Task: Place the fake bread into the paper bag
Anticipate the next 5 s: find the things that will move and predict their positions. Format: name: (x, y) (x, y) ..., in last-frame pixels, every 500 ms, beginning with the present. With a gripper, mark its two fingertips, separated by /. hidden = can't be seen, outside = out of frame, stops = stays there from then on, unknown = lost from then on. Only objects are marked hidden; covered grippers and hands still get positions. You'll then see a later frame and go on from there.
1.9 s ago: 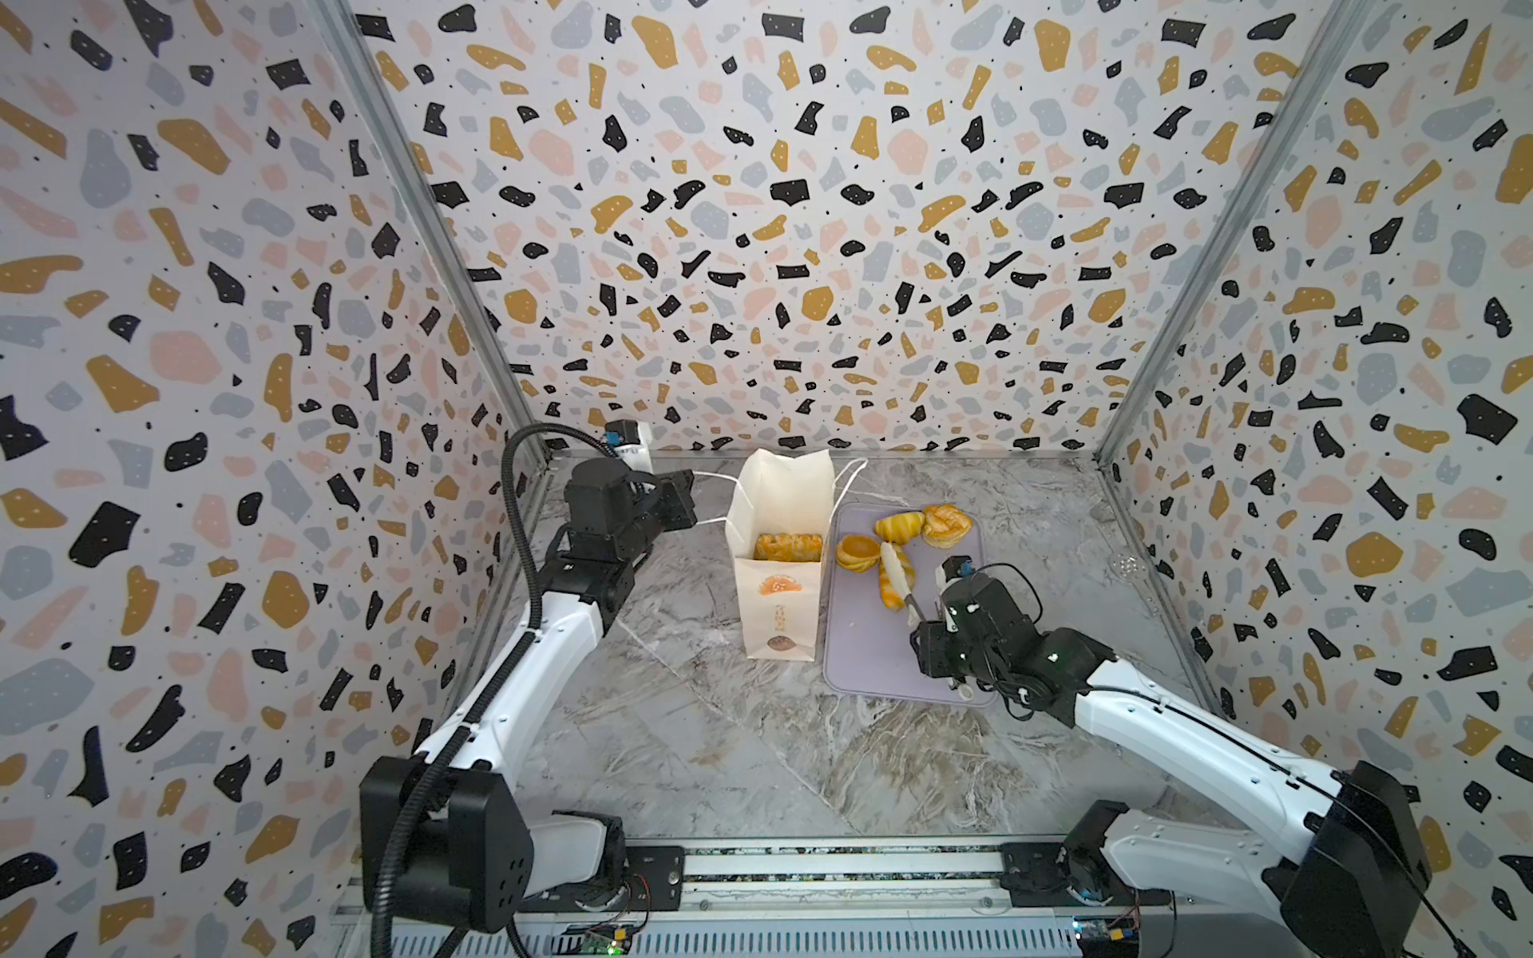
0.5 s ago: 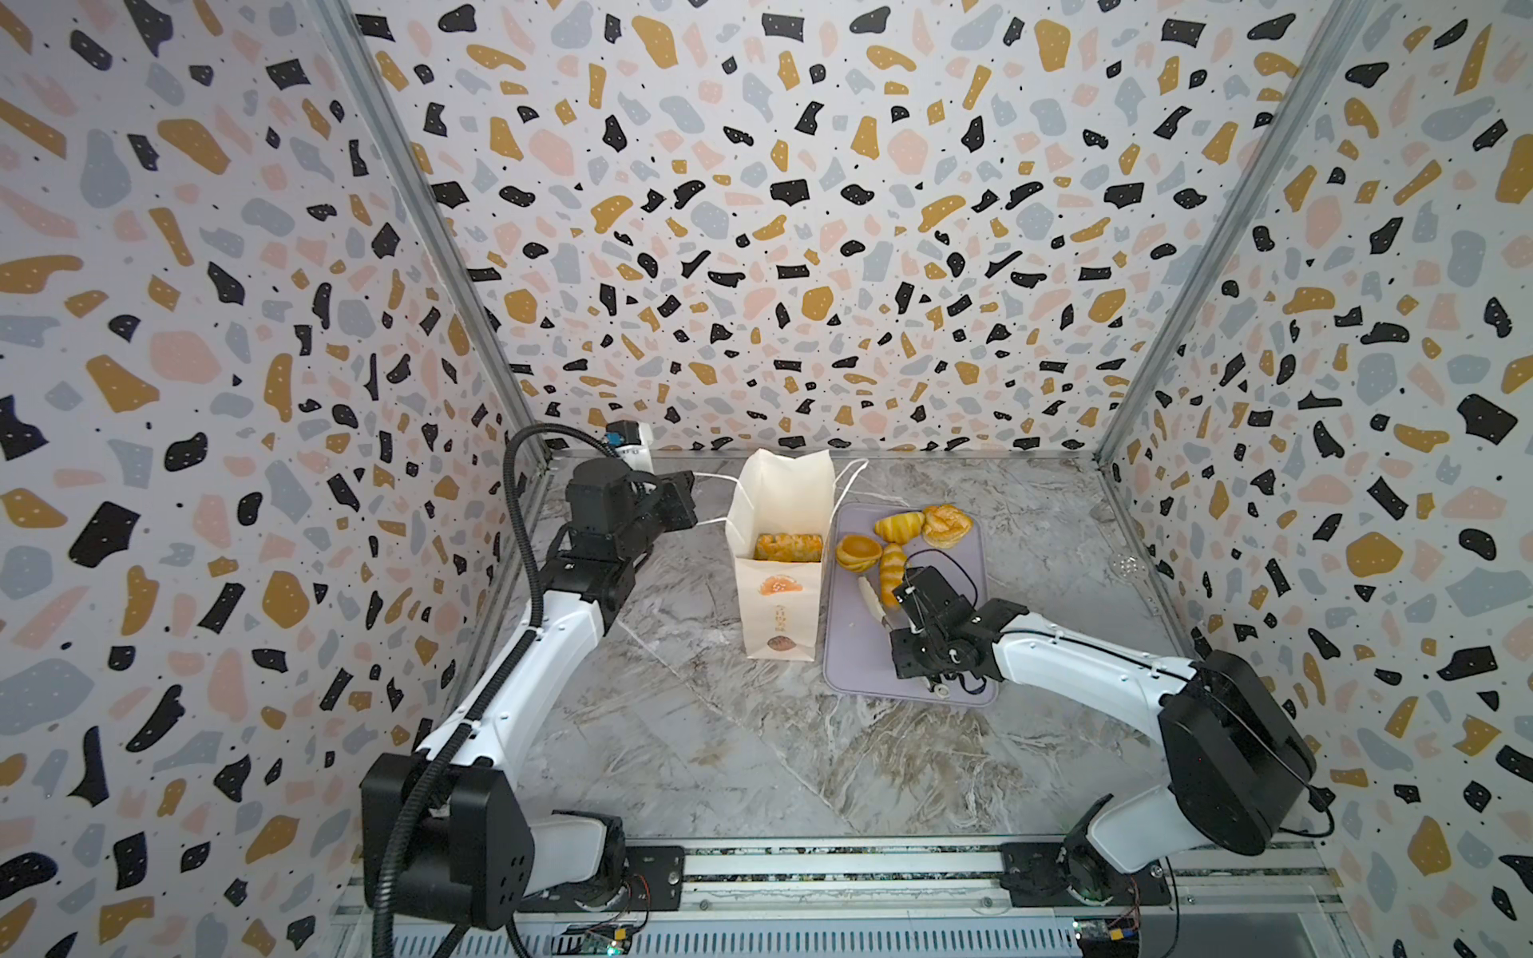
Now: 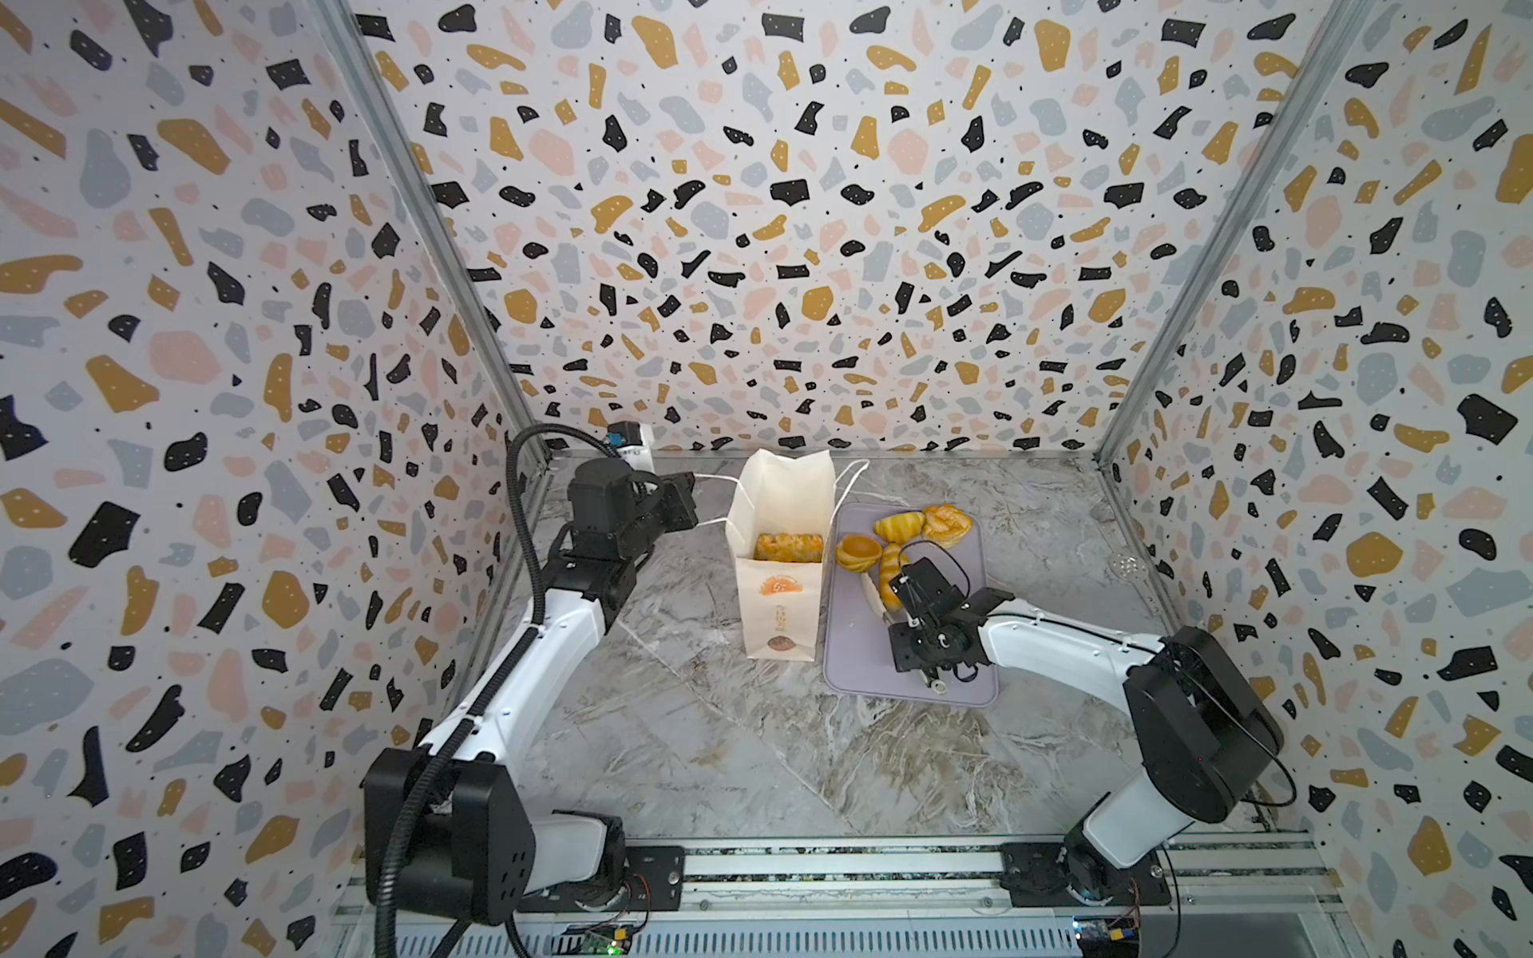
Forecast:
long ridged bread loaf: (893, 575) (893, 575) (898, 580) (901, 585) (905, 585) (904, 555) (903, 522) (907, 486) (910, 452) (908, 425) (881, 415)
robot's right gripper: (892, 648)/(922, 645) (900, 644)/(922, 643) (903, 642)/(919, 642) (907, 648)/(921, 648) (909, 651)/(921, 652) (909, 630)/(920, 630) (908, 614)/(920, 614) (910, 578)/(922, 578) (915, 554)/(926, 553) (914, 535)/(925, 533) (896, 537)/(907, 533)

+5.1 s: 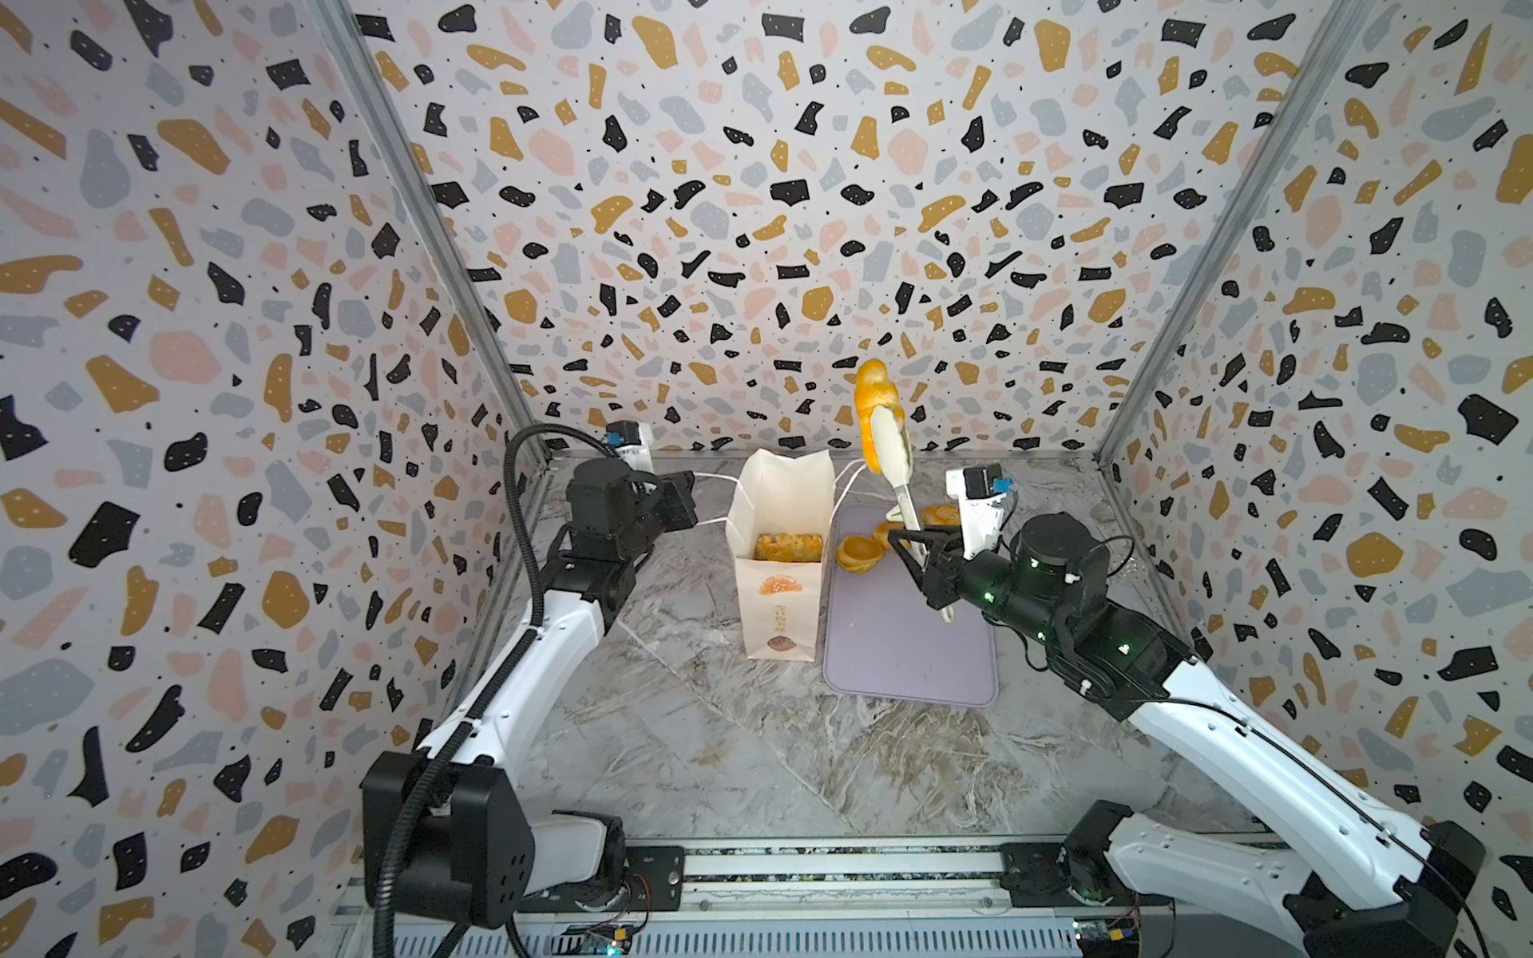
long ridged bread loaf: (877, 414) (838, 425) (803, 442) (794, 459) (789, 479) (783, 479) (790, 544) stops
robot's right gripper: (892, 536)/(904, 532) (867, 546)/(878, 541) (839, 555)/(850, 549) (829, 562)/(840, 556) (827, 577)/(840, 572) (826, 570)/(840, 564) (828, 575)/(850, 565) (832, 569)/(857, 558) (855, 562)/(882, 551) (894, 557)/(922, 549) (916, 562)/(946, 557)

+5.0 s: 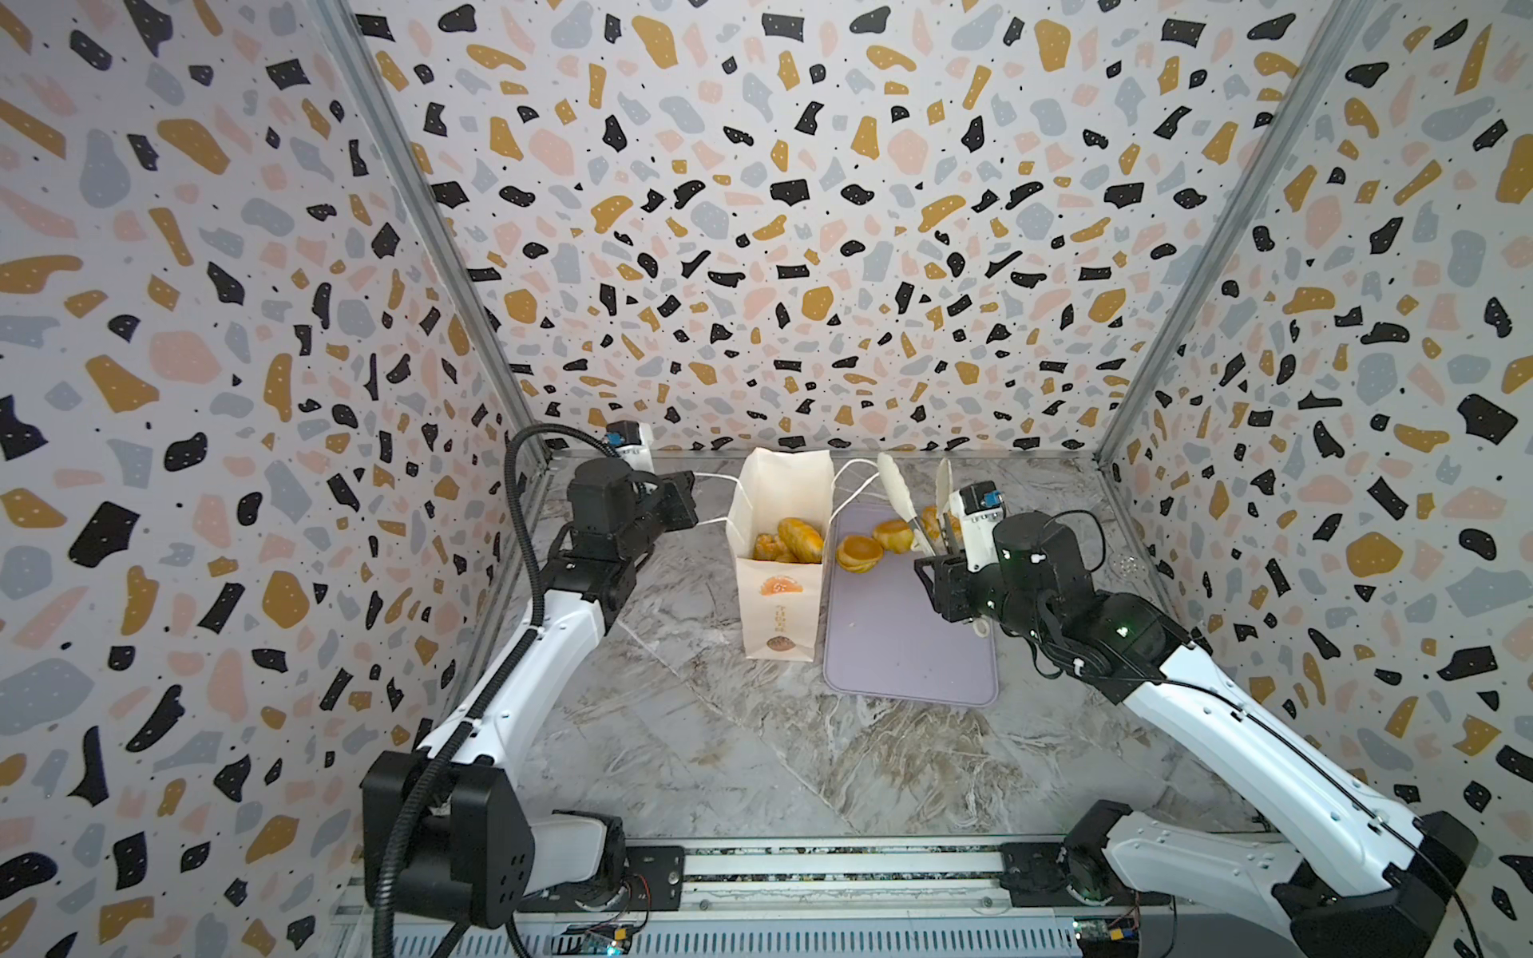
robot's right gripper: (916, 562)/(946, 557) (916, 583)/(946, 578) (939, 573)/(971, 571) (953, 598)/(985, 595) (941, 622)/(971, 617) (909, 640)/(937, 630) (900, 643)/(926, 628) (881, 627)/(904, 612) (880, 612)/(902, 598) (889, 620)/(904, 609) (890, 620)/(903, 611)

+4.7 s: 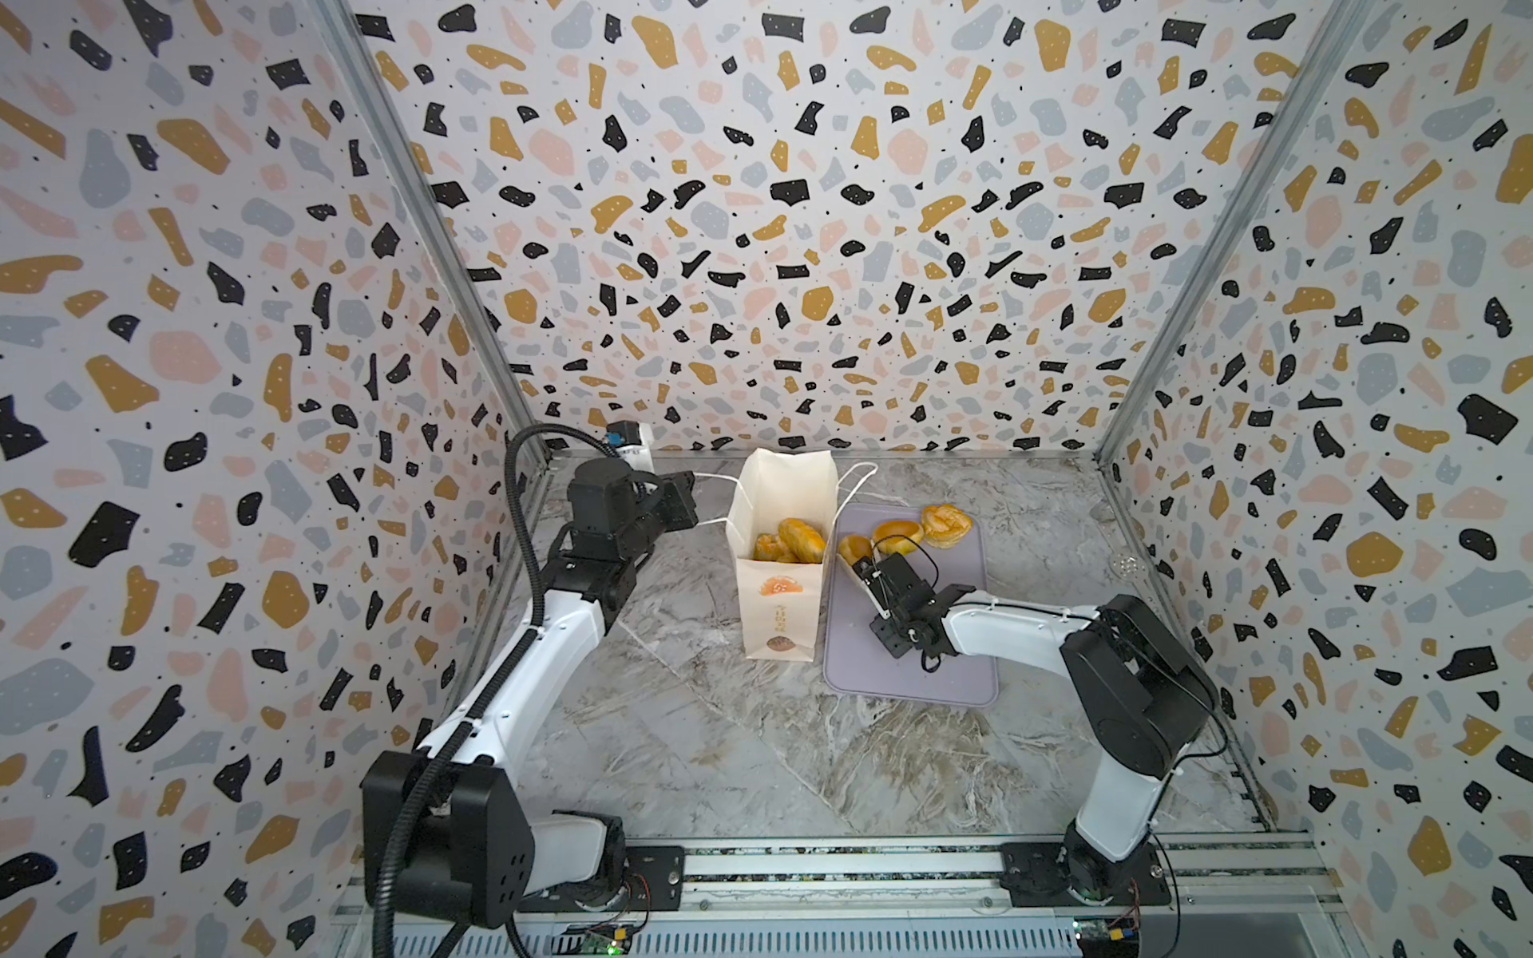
round golden bun: (855, 551) (861, 547) (867, 544) (867, 545) (871, 543) (883, 516) (898, 496) (908, 484) (908, 448) (887, 425) (847, 423)
robot's right gripper: (889, 620)/(903, 610) (893, 622)/(906, 615) (893, 620)/(906, 614) (889, 618)/(901, 613) (891, 626)/(903, 622) (897, 601)/(909, 598) (908, 587)/(921, 584) (911, 582)/(924, 580) (911, 558)/(923, 555) (894, 540)/(907, 535) (871, 534)/(884, 528)

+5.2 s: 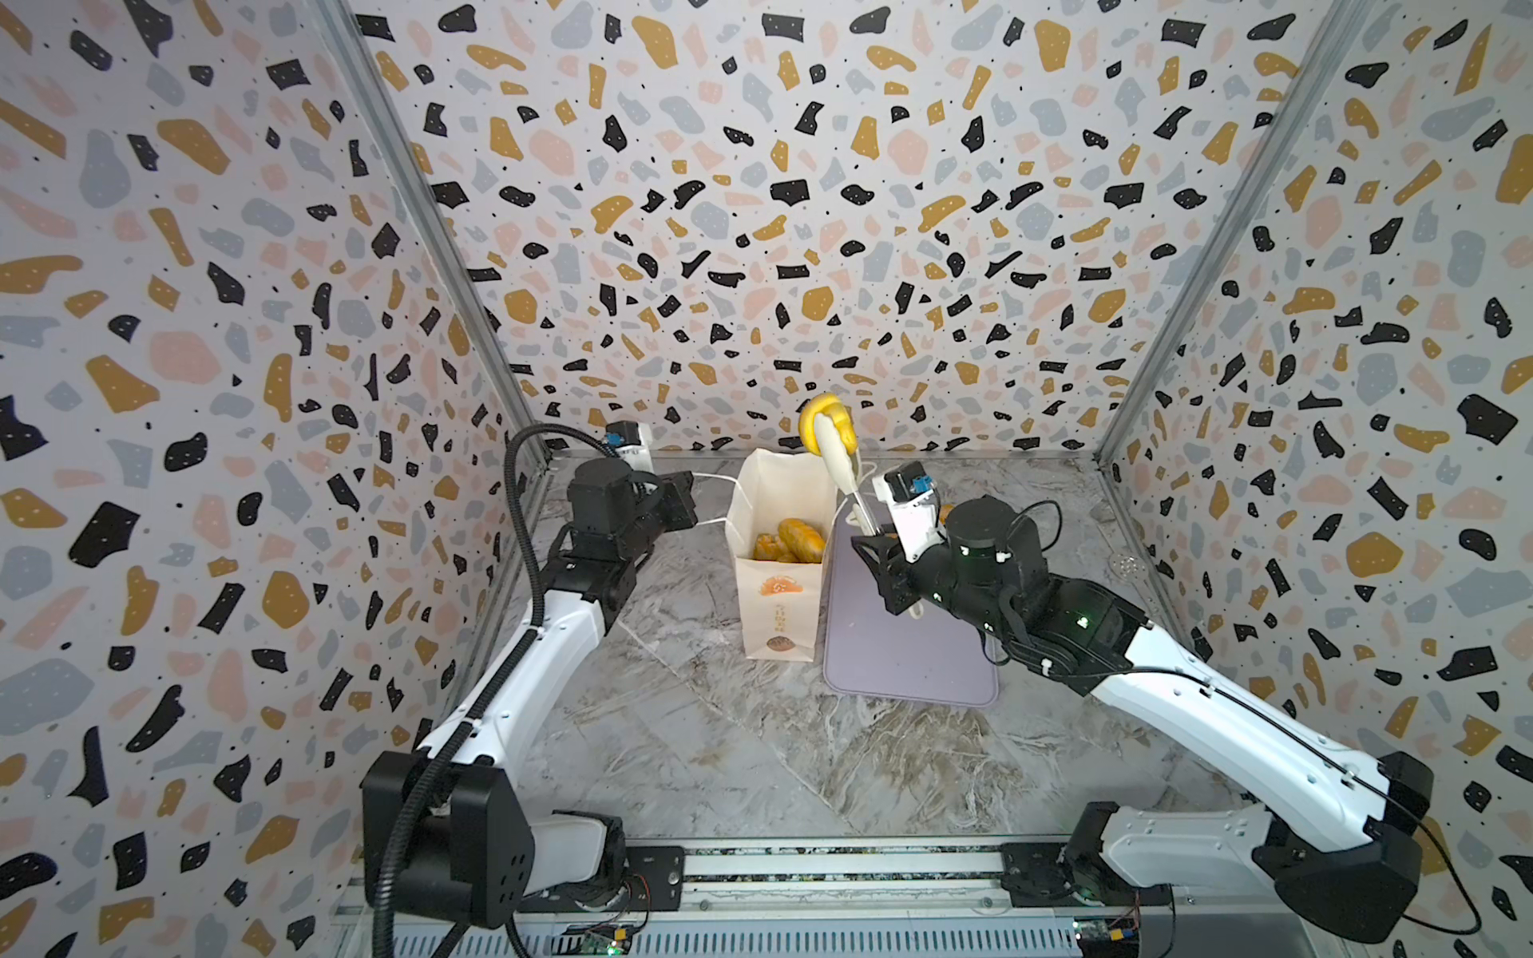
round golden bun: (826, 426) (802, 450) (792, 475) (797, 532) (802, 553) stops
robot's right gripper: (855, 540)/(868, 532) (837, 556)/(850, 547) (831, 570)/(844, 561) (832, 574)/(859, 557) (836, 566)/(867, 547) (857, 566)/(889, 549) (891, 574)/(926, 561) (927, 579)/(962, 570) (943, 582)/(977, 577) (938, 591)/(970, 588) (937, 596)/(967, 595)

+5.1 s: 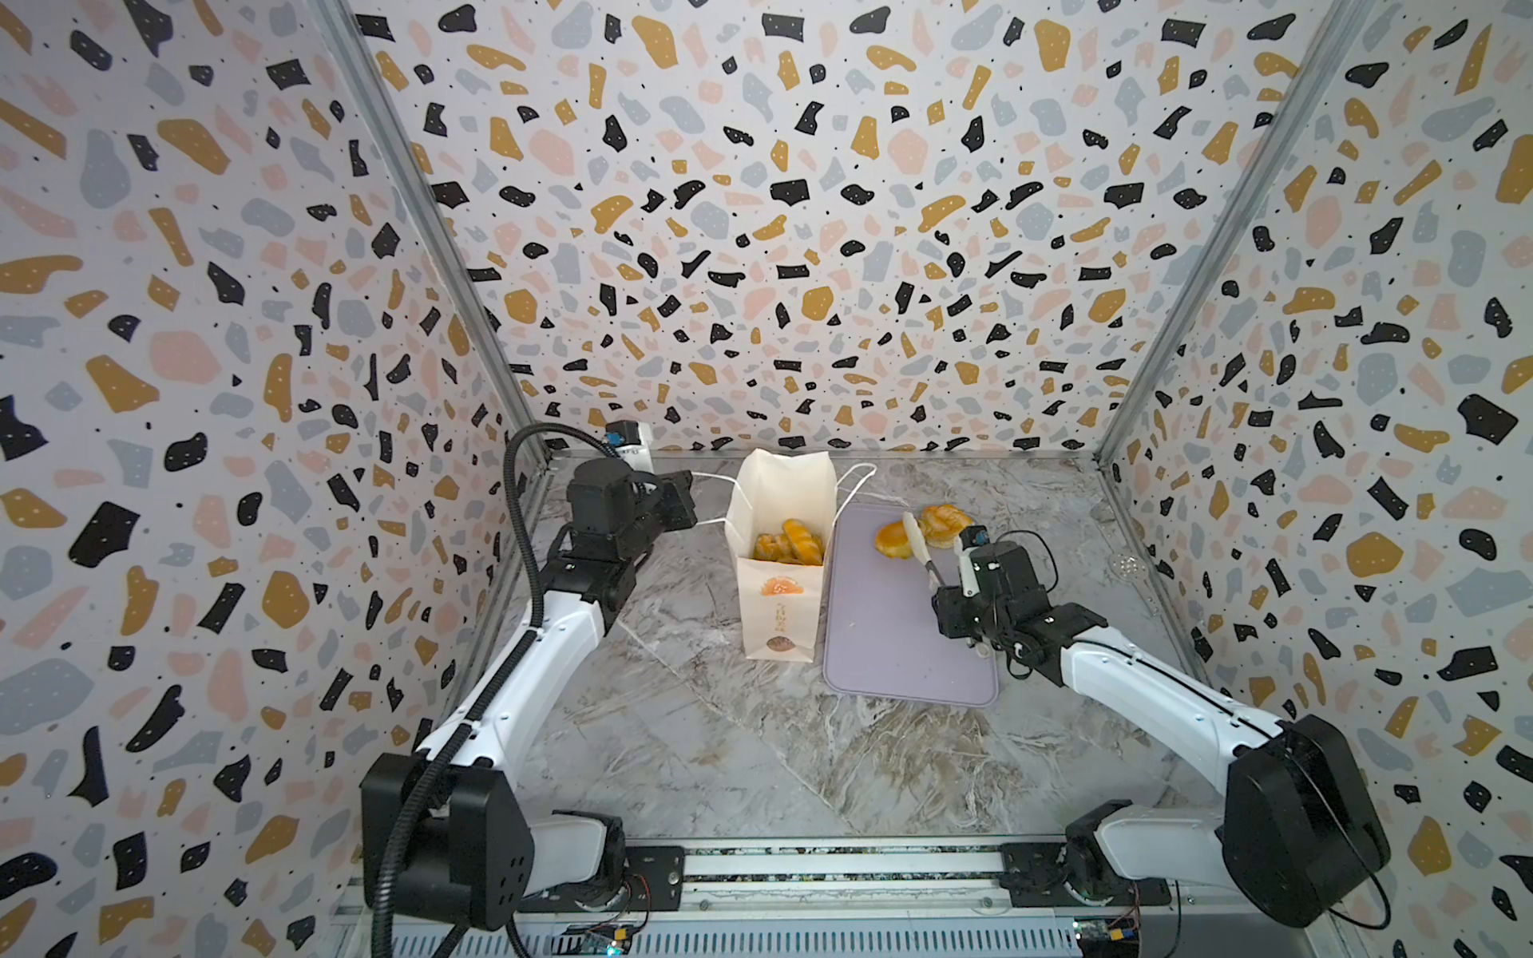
oval golden bread roll: (901, 536) (901, 536) (901, 536) (901, 536) (901, 536) (901, 536) (901, 536) (904, 539) (910, 540) (923, 547) (934, 553)
robot's right gripper: (934, 597)/(963, 596) (920, 612)/(946, 614) (910, 611)/(934, 615) (904, 601)/(927, 607) (901, 592)/(924, 598) (902, 589)/(920, 595) (901, 590)/(919, 596) (903, 595)/(914, 599) (912, 596)/(921, 599) (925, 615)/(934, 618) (935, 626)/(944, 629)

